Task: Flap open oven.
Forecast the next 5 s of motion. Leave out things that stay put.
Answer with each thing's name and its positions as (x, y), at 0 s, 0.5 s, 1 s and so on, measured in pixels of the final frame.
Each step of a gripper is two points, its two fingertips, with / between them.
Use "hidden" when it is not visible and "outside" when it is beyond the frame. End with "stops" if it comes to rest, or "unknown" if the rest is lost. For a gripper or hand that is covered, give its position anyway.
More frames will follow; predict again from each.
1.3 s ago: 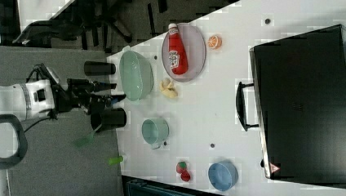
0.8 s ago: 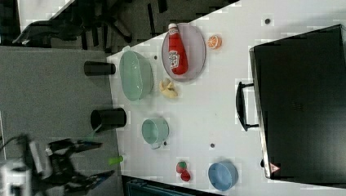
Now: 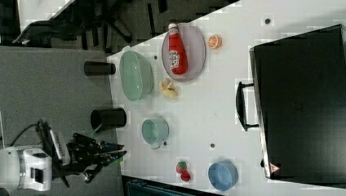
oven door with black handle: (257, 104) (257, 104) (257, 104) (257, 104) (257, 104) (256, 104) (254, 104) (252, 104) (248, 104) (244, 104) (244, 104)
robot gripper: (124, 146)/(126, 152) (151, 142)/(154, 147) (185, 129)/(189, 132) (220, 115)/(223, 118) (249, 111)/(249, 113) (251, 110)/(251, 113) (253, 110)/(253, 112) (250, 109)/(250, 111) (242, 108)/(242, 111) (233, 107)/(234, 110) (220, 101)/(221, 103)

